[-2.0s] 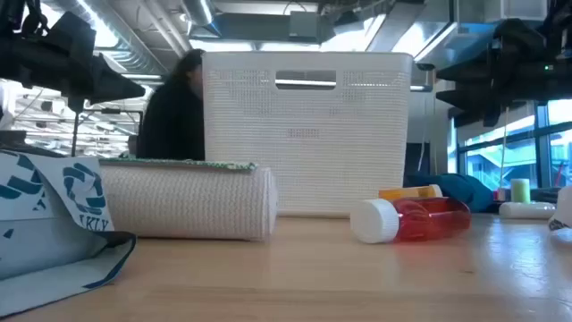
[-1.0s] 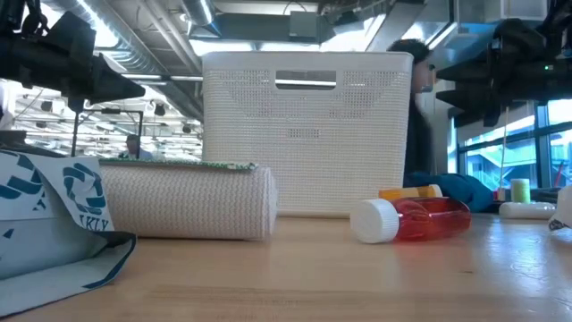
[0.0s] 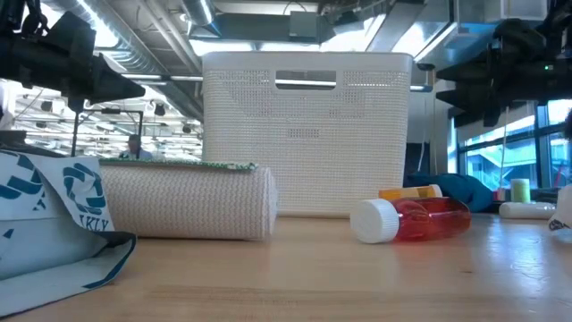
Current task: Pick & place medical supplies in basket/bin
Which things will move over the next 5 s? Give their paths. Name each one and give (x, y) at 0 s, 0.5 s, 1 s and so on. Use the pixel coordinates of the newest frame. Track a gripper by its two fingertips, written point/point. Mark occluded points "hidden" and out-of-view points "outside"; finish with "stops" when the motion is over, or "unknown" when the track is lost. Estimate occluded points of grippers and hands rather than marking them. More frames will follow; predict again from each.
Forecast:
robot's left gripper: (146, 93)/(146, 93) (146, 93)/(146, 93) (146, 93)/(146, 93) (146, 93)/(146, 93) (146, 93)/(146, 93) (144, 95)/(145, 94) (147, 92)/(149, 85) (155, 101)/(157, 94) (163, 147)/(167, 146) (168, 183)/(172, 183) (157, 211)/(159, 213)
robot's right gripper: (441, 73)/(441, 93) (441, 73)/(441, 93) (441, 72)/(441, 93) (441, 71)/(441, 96) (441, 71)/(442, 96) (441, 73)/(442, 99) (440, 78)/(443, 103) (440, 86)/(446, 110) stops

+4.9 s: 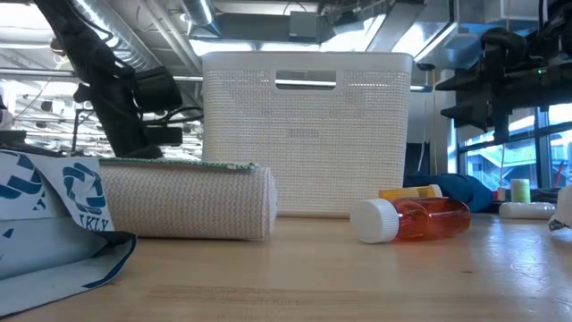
white perforated plastic basket: (306, 134) (306, 134) (306, 134) (306, 134) (306, 134) (306, 134) (306, 134) (306, 134) (306, 134) (306, 134) (294, 134)
robot's left gripper: (158, 209)/(160, 211) (160, 198)/(161, 198) (175, 142)/(177, 141) (229, 31)/(230, 28) (300, 84)/(301, 82) (303, 150)/(304, 150) (290, 189)/(291, 190) (285, 187)/(287, 191) (287, 155)/(290, 160) (297, 73)/(301, 74) (299, 48)/(304, 47)
robot's right gripper: (441, 86)/(446, 110) (442, 76)/(446, 100) (452, 51)/(458, 66) (454, 91)/(462, 101) (488, 123)/(496, 129) (488, 123)/(496, 129) (488, 123)/(496, 129) (491, 123)/(499, 130) (537, 152)/(538, 153) (536, 184)/(531, 179) (551, 202)/(547, 194)

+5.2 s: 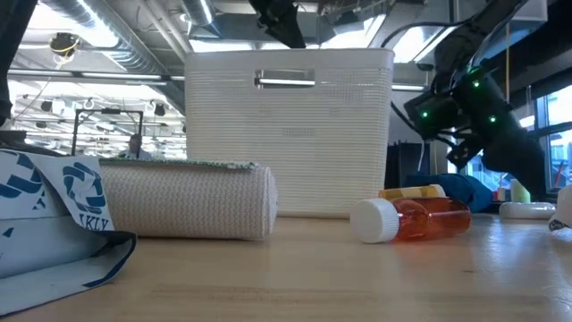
white perforated plastic basket: (288, 133) (274, 132) (273, 132) (273, 132) (273, 132) (273, 132) (273, 132) (276, 132) (294, 130) (301, 130) (301, 130)
white gauze roll: (527, 210) (527, 210) (527, 209) (526, 207) (526, 206) (484, 159) (423, 89) hidden hidden hidden hidden
orange pill bottle with white cap: (412, 195) (407, 196) (407, 196) (408, 196) (408, 196) (402, 196) (403, 196) (409, 196) (426, 197) (433, 198) (433, 198)
robot's left gripper: (300, 48)/(304, 47) (300, 48)/(304, 47) (300, 48)/(305, 47) (300, 48)/(305, 47) (300, 49)/(305, 47) (300, 49)/(305, 47) (253, 53)/(258, 55) (189, 67)/(196, 70) (171, 119)/(177, 120) (175, 99)/(182, 101) (167, 74)/(176, 75)
robot's right gripper: (552, 203)/(547, 195) (514, 193)/(507, 186) (547, 204)/(526, 200) (570, 224)/(548, 220) (546, 217)/(541, 216) (489, 169)/(486, 169) (404, 75)/(405, 76) (317, 54)/(318, 56) (294, 115)/(295, 116) (299, 152)/(299, 151) (300, 186)/(298, 183)

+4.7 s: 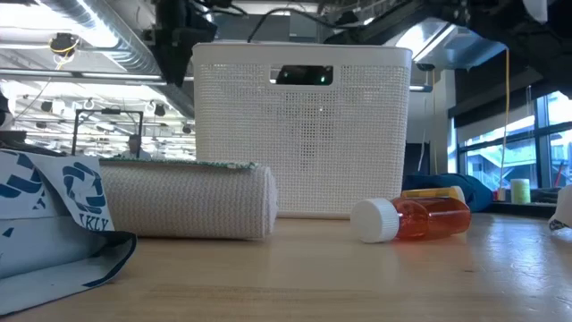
white packet with blue logos: (55, 228) (55, 228) (55, 228) (55, 228) (55, 228) (55, 228) (55, 228) (55, 228) (55, 228) (46, 229) (27, 230)
robot's left gripper: (172, 83)/(179, 85) (167, 74)/(176, 75) (171, 74)/(178, 75) (190, 73)/(196, 72) (189, 71)/(194, 70) (196, 83)/(198, 84) (196, 133)/(196, 134) (213, 150)/(211, 152) (222, 171)/(220, 175) (220, 196)/(216, 200) (209, 200)/(208, 201)
robot's right gripper: (299, 173)/(299, 172) (300, 187)/(297, 182) (296, 110)/(299, 116) (321, 10)/(323, 26) (372, 1)/(374, 21) outside/(436, 27) outside/(448, 18) outside/(448, 26) stops

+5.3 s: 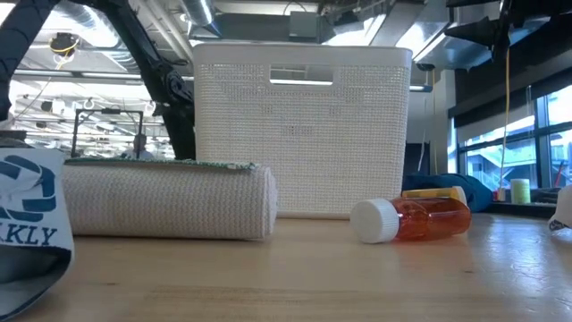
plastic-wrapped white gauze roll: hidden hidden hidden (253, 39) (270, 39) (282, 23) (285, 14) (285, 29) (287, 74) hidden hidden
robot's left gripper: (204, 192)/(204, 194) (200, 137)/(201, 139) (224, 90)/(226, 90) (252, 45)/(254, 43) (276, 44)/(278, 42) (288, 24)/(290, 20) (291, 17)/(293, 13) (283, 17)/(285, 14) (278, 81)/(280, 80) (272, 141)/(273, 141) (282, 164)/(283, 164)

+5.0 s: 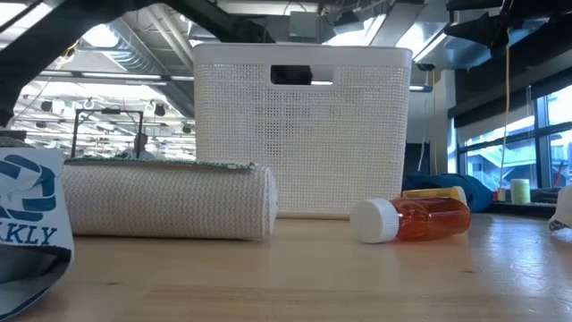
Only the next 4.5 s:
robot's left gripper: (283, 164)/(285, 165) (275, 172)/(277, 174) (275, 158)/(279, 162) (284, 57)/(289, 53) (253, 3)/outside outside outside outside outside (254, 97)/(244, 41)
robot's right gripper: (451, 3)/(449, 27) (451, 3)/(449, 27) outside/(448, 25) outside/(448, 15) outside/(448, 16) (449, 2)/(449, 30) (448, 11)/(450, 38) (450, 24)/(453, 50) (451, 25)/(453, 51) (455, 40)/(459, 65)

